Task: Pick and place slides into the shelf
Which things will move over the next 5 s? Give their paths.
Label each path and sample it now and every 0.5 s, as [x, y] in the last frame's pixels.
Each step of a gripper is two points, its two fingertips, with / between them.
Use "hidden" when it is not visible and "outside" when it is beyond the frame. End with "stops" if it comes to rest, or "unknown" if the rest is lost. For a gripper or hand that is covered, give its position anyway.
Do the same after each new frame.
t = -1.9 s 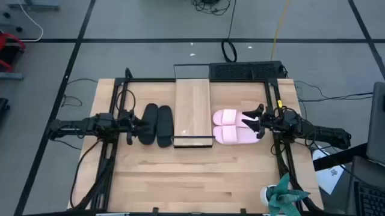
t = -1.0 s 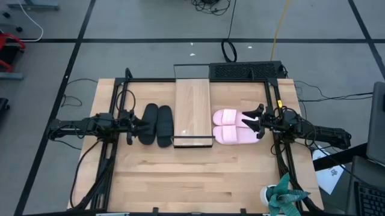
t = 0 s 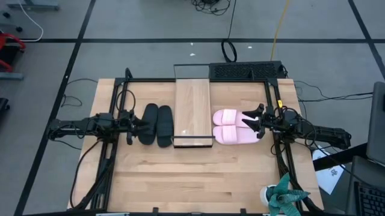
robot's left gripper: [150, 125]/[150, 129] [150, 125]/[150, 129] [150, 124]/[150, 129] [147, 113]/[147, 115] [144, 108]/[142, 111] [139, 104]/[138, 107] [129, 102]/[130, 105] [139, 121]/[141, 124] [140, 133]/[142, 136] [134, 137]/[137, 143] [143, 141]/[144, 147]
robot's right gripper: [241, 121]/[241, 115] [241, 121]/[241, 115] [244, 118]/[243, 112] [253, 113]/[251, 106] [254, 112]/[253, 105] [258, 105]/[255, 101] [276, 101]/[274, 92] [248, 84]/[251, 76] [245, 75]/[251, 67] stops

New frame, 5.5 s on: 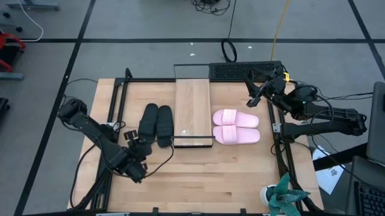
black slide sandal: [148, 124] [148, 124] [148, 124] [148, 124] [148, 124] [148, 124] [149, 123] [149, 120] [149, 118] [150, 116] [150, 115]
robot's left gripper: [143, 142]/[145, 148] [145, 143]/[147, 149] [144, 136]/[146, 141] [142, 134]/[144, 140] [140, 132]/[141, 138] [142, 129]/[144, 133] [142, 127]/[144, 131] [143, 127]/[144, 127] [138, 125]/[138, 126] [131, 119]/[131, 119] [140, 115]/[140, 115]
robot's right gripper: [244, 75]/[251, 67] [244, 75]/[251, 67] [244, 75]/[251, 67] [244, 75]/[251, 67] [244, 75]/[251, 67] [244, 75]/[251, 67] [244, 75]/[251, 67] [244, 75]/[251, 67] [244, 75]/[251, 67] [245, 75]/[251, 67] [234, 79]/[239, 72]

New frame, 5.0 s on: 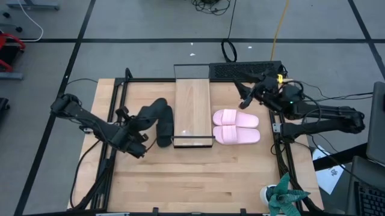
black slide sandal: [150, 115] [158, 92] [165, 90] [173, 88] [181, 87] [190, 89] [192, 89] [193, 87] [194, 89] stops
robot's left gripper: [140, 115]/[140, 115] [146, 95]/[146, 95] [153, 88]/[153, 88] [157, 89]/[157, 89] [168, 89]/[168, 89] [178, 92]/[178, 92] [179, 92]/[179, 92] [180, 90]/[180, 90] [182, 91]/[182, 91] stops
robot's right gripper: [234, 79]/[239, 72] [230, 82]/[229, 77] [219, 86]/[215, 80] [213, 87]/[210, 79] [204, 93]/[202, 83] [203, 95]/[201, 84] [203, 96]/[201, 85] [203, 97]/[200, 86] [201, 95]/[200, 84] [201, 99]/[198, 88] [199, 99]/[199, 96]

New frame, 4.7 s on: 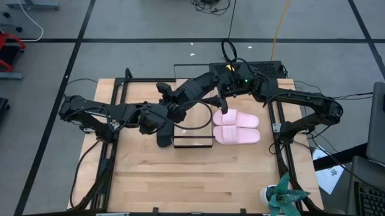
black slide sandal: [196, 89] [196, 89] [199, 90] [200, 90] [200, 90] [195, 97] [191, 113] [193, 117] [194, 110] [197, 96] [193, 88]
robot's left gripper: [184, 90]/[184, 90] [183, 89]/[183, 89] [170, 82]/[171, 83] [151, 73]/[152, 74] [150, 75]/[151, 76] [151, 78]/[153, 79] [153, 80]/[154, 81] [151, 86]/[152, 87] [148, 91]/[149, 92] stops
robot's right gripper: [200, 100]/[198, 91] [200, 97]/[200, 96] [200, 94]/[200, 94] [198, 98]/[198, 98] [196, 93]/[196, 93] [192, 103]/[192, 103] [187, 119]/[187, 119] [190, 120]/[190, 120] [192, 113]/[192, 113] [193, 98]/[193, 98] [188, 91]/[188, 91]

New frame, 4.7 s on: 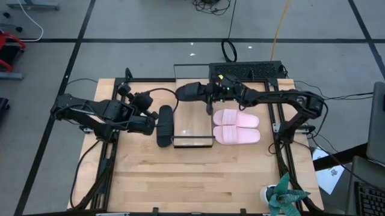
black slide sandal: [197, 92] [191, 85] stops
robot's left gripper: [148, 91]/[149, 92] [146, 87]/[147, 88] [143, 81]/[144, 82] stops
robot's right gripper: [193, 96]/[193, 96] [186, 87]/[186, 87] [189, 84]/[189, 84] [185, 89]/[185, 89] [185, 87]/[185, 87] [185, 85]/[185, 85] [185, 86]/[185, 86] [186, 83]/[186, 83] [187, 82]/[187, 82] [186, 85]/[186, 85] [184, 86]/[184, 86]

